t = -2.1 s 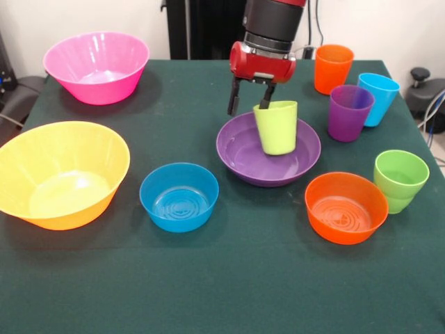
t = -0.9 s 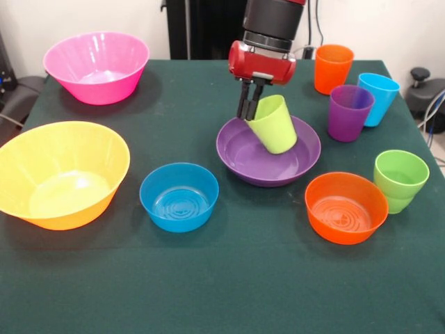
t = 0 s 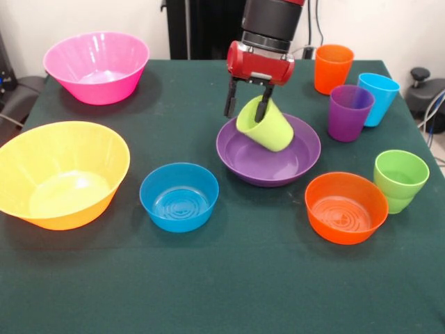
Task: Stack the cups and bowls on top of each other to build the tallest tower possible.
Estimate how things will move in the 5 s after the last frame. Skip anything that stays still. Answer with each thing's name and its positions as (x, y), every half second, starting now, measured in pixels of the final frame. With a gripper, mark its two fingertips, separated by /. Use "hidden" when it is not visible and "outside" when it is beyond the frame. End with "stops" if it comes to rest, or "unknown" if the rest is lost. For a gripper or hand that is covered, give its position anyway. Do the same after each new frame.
lime green cup: (264, 124) (266, 123) (266, 123) (267, 123) (267, 123) (268, 123) (274, 126) (282, 128) (283, 129) (286, 130) (286, 131)
gripper: (255, 119)/(237, 116) (257, 119)/(235, 115) (257, 119)/(235, 115) (260, 118)/(238, 115) (260, 117)/(238, 114) (259, 114)/(238, 110) (275, 115)/(253, 113) (292, 115)/(270, 116) (294, 112)/(273, 114) (298, 110)/(279, 112) (306, 106)/(288, 109)

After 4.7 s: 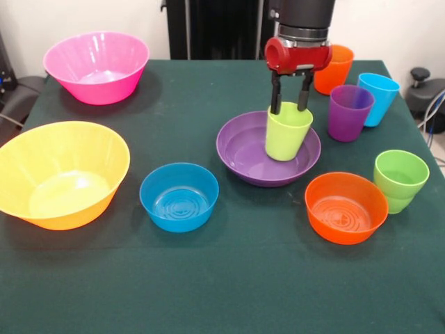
gripper: (301, 108)/(282, 110) (309, 105)/(291, 108) (312, 100)/(293, 103) (311, 98)/(293, 100) (308, 95)/(289, 97) (302, 92)/(283, 93) (294, 94)/(274, 94) (280, 96)/(260, 97) (268, 101)/(248, 99) (263, 102)/(242, 99) (261, 94)/(240, 91)

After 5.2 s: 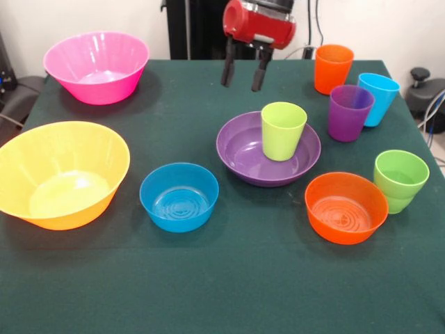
gripper: (257, 90)/(235, 86) (219, 71)/(194, 65) (169, 70)/(140, 63) (172, 67)/(143, 64) (173, 64)/(143, 61) (182, 67)/(151, 65) (190, 65)/(158, 64) (193, 71)/(160, 69) (189, 83)/(158, 82) (188, 87)/(157, 86) (188, 87)/(157, 86)

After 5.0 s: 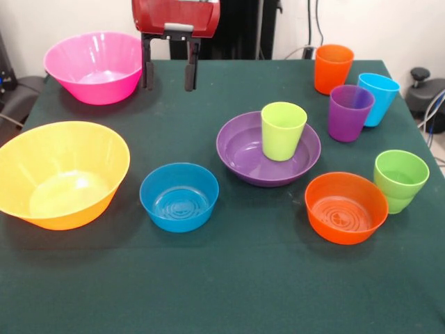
gripper: (188, 87)/(157, 86) (182, 82)/(151, 81) (178, 68)/(149, 69) (179, 63)/(151, 64) (185, 67)/(157, 68) (203, 53)/(173, 52) (234, 39)/(202, 36) (235, 35)/(203, 33) (227, 42)/(197, 42) (222, 50)/(193, 50) (214, 57)/(186, 57)

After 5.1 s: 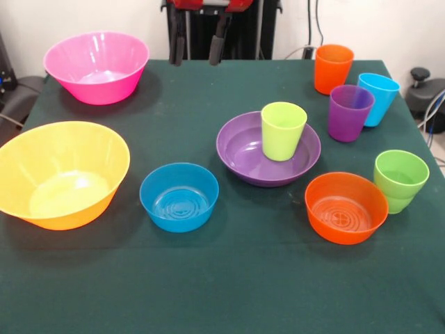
gripper: (213, 61)/(185, 61) (203, 73)/(176, 75) (206, 94)/(179, 96) (199, 114)/(175, 116) (196, 127)/(172, 129) (191, 124)/(175, 125) (191, 123)/(180, 125) (194, 128)/(185, 131) (194, 133)/(190, 141) (186, 137)/(183, 146) (176, 149)/(167, 153)

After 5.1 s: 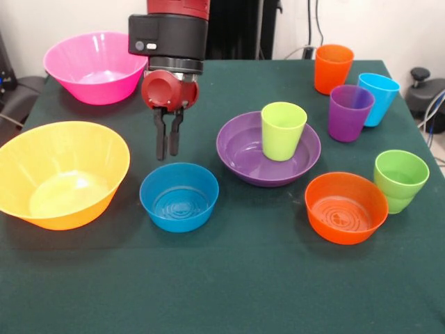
gripper: (175, 151)/(166, 155) (183, 164)/(177, 166) (183, 168)/(178, 173) (184, 164)/(180, 170) (191, 147)/(188, 151) (201, 127)/(199, 130) (194, 122)/(195, 128) (188, 124)/(188, 131) (190, 134)/(185, 138) (190, 138)/(184, 141) (191, 143)/(186, 148)

